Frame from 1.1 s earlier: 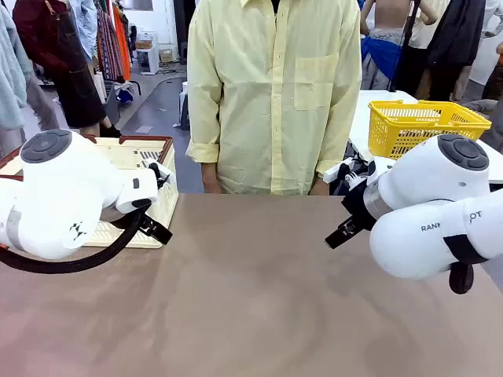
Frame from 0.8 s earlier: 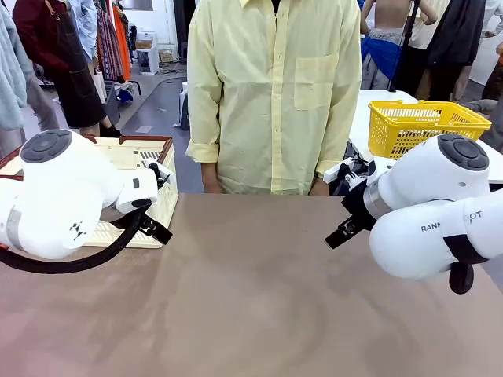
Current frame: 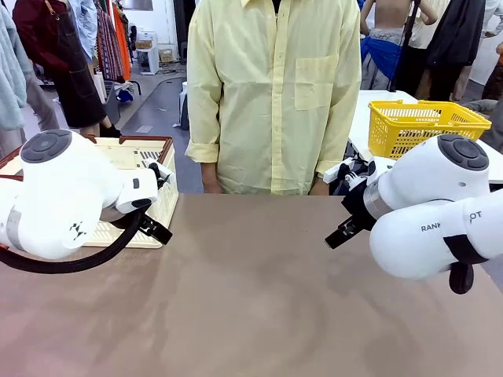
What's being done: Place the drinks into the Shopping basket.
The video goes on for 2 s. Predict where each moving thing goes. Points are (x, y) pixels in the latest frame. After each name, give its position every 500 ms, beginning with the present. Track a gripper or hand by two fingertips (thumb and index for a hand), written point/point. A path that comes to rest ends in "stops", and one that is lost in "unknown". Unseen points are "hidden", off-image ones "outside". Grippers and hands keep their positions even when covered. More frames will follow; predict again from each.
hand on the right: (307, 206)/(313, 220) (308, 205)/(314, 219) (330, 171)/(337, 176) (405, 109)/(419, 109) (405, 133)/(418, 136)
robot's left gripper: (166, 241)/(139, 224) (166, 241)/(139, 224) (153, 257)/(126, 241) (165, 279)/(135, 281) (16, 155)/(20, 195)
robot's right gripper: (357, 225)/(331, 243) (357, 225)/(331, 243) (356, 228)/(330, 245) (376, 258)/(348, 252) (494, 232)/outside

